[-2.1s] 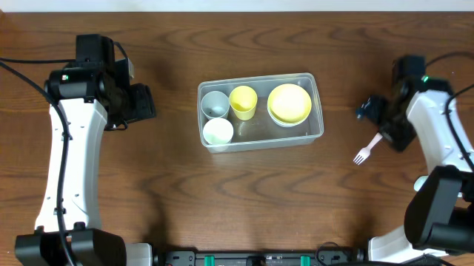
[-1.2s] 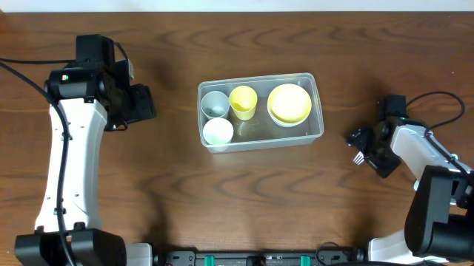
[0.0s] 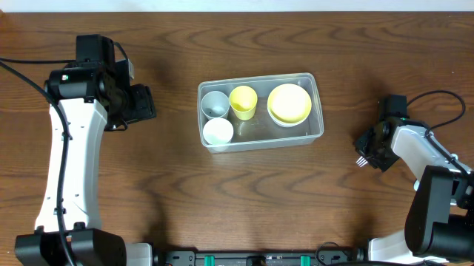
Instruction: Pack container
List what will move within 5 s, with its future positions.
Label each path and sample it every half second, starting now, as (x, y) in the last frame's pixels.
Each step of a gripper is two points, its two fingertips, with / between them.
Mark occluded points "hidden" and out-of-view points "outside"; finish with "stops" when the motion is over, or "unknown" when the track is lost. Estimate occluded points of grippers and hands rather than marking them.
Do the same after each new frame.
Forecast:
white plastic fork: (378, 146) (339, 140) (299, 134) (260, 129) (261, 130) (263, 126) (263, 125) (265, 131) (268, 136) (270, 140) (270, 140)
robot's right gripper: (364, 154)/(370, 159) (347, 85)/(355, 86) (282, 109)/(284, 101) (278, 132)/(278, 124) (279, 134)/(279, 127) (284, 131)/(284, 124) (281, 124)/(282, 117) (286, 130)/(286, 123) (289, 136)/(289, 126) (283, 125)/(286, 115) (386, 76)/(428, 82)

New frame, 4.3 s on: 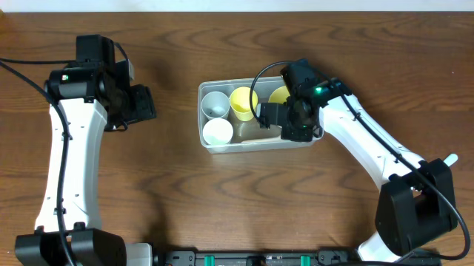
mint green plastic spoon: (435, 173) (435, 173) (435, 173) (435, 173) (435, 173) (435, 172) (433, 171) (432, 170) (409, 78) (285, 94) (264, 118)
robot's right gripper: (287, 136)/(288, 119) (311, 83)/(332, 70) (443, 118)/outside (418, 156)/(443, 187) (407, 167)/(431, 196) (413, 169)/(430, 190) (417, 175)/(426, 185) (418, 175)/(425, 184) (404, 98)/(415, 102) (284, 109)/(288, 98) (284, 127)/(285, 117)

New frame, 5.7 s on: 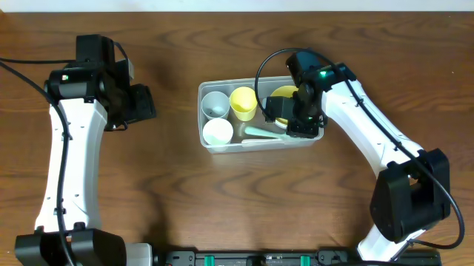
robot's left gripper: (129, 116)/(153, 110) (129, 114)/(156, 108) (133, 88)/(172, 88) (130, 98)/(170, 99) (123, 144)/(165, 143) (125, 165)/(166, 161) stops
robot's right gripper: (294, 136)/(295, 118) (286, 105)/(297, 86) (345, 65)/(384, 59) (365, 75)/(406, 80) (365, 129)/(407, 138) (365, 153)/(406, 163) (362, 162)/(402, 172) (354, 155)/(395, 159) (348, 142)/(392, 139) (340, 149)/(382, 146) (340, 149)/(382, 146)

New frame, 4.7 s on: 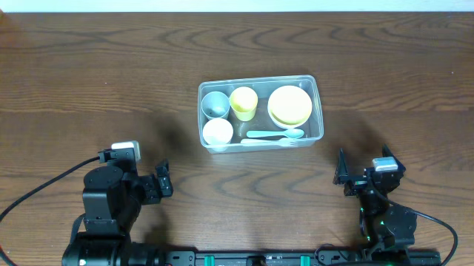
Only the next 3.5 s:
robot's left gripper: (125, 165)/(166, 162) (126, 166)/(166, 163) (128, 163)/(168, 164) (126, 146)/(167, 150) stops

